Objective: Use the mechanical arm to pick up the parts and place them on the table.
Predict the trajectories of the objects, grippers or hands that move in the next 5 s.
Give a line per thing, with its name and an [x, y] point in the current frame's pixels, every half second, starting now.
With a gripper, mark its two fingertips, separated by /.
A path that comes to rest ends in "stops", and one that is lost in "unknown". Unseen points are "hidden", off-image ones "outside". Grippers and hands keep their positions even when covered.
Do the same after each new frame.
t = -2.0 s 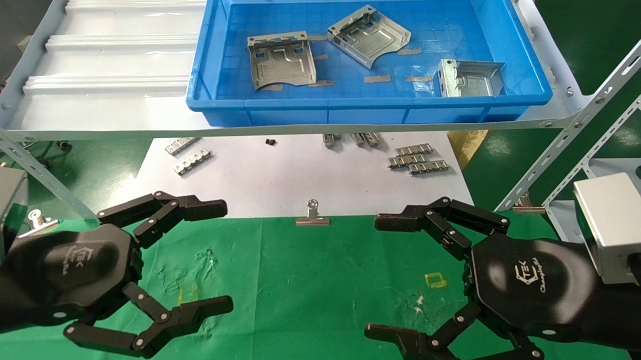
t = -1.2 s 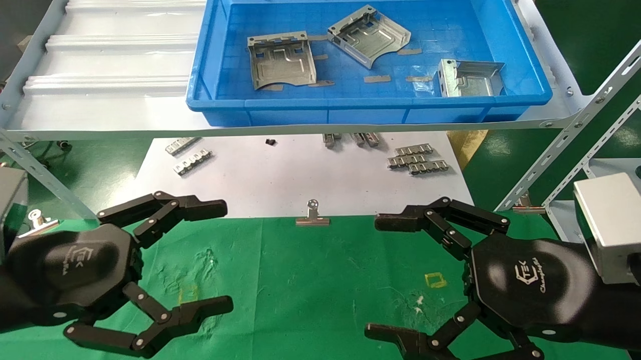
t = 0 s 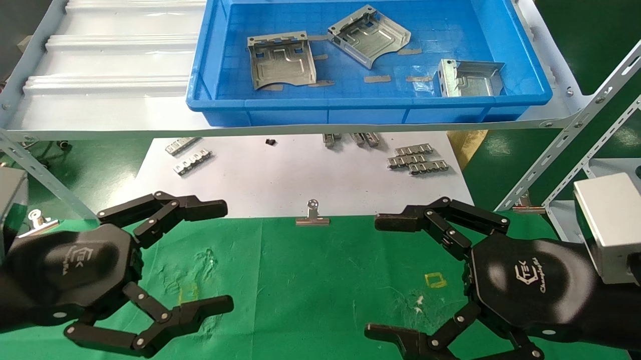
stamped metal bracket: [369, 36] [369, 36] [369, 36] [369, 36] [369, 36] [369, 36] [369, 36] [369, 36] [357, 21] [369, 19] [396, 86]
robot's left gripper: [220, 270]/[215, 193] [224, 265]/[219, 196] [232, 247]/[228, 207] [234, 232]/[233, 220] [234, 228]/[234, 224] [234, 228]/[234, 224] [234, 228]/[234, 224] [234, 228]/[234, 224] [234, 228]/[234, 224] [234, 228]/[234, 223] [234, 239]/[232, 214]
robot's right gripper: [378, 342]/[380, 251] [378, 342]/[380, 251] [378, 340]/[380, 249] [357, 179]/[376, 122] [332, 55]/[363, 26] [331, 71]/[360, 46] [327, 65]/[352, 47] [333, 62]/[345, 53] [332, 54]/[335, 52] [338, 49]/[339, 47] [378, 112]/[378, 110]

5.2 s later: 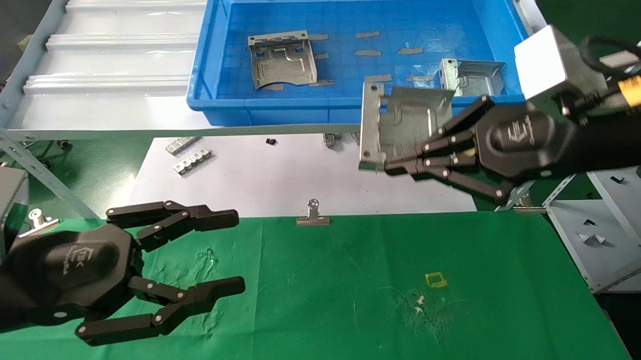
stamped metal bracket: [406, 128] [452, 273] [448, 263] [445, 268] [446, 279] stops
robot's left gripper: [233, 244]/[230, 210] [227, 259]/[222, 199] [220, 270]/[216, 193] stops
robot's right gripper: [396, 169]/[396, 166] [437, 296]/[437, 293] [440, 292]/[440, 290] [437, 304]/[437, 302] [445, 317]/[444, 313] [425, 295]/[424, 279] [414, 270]/[418, 238] [397, 280]/[403, 237] [379, 283]/[386, 233] [374, 291]/[380, 231] [375, 315]/[379, 239]

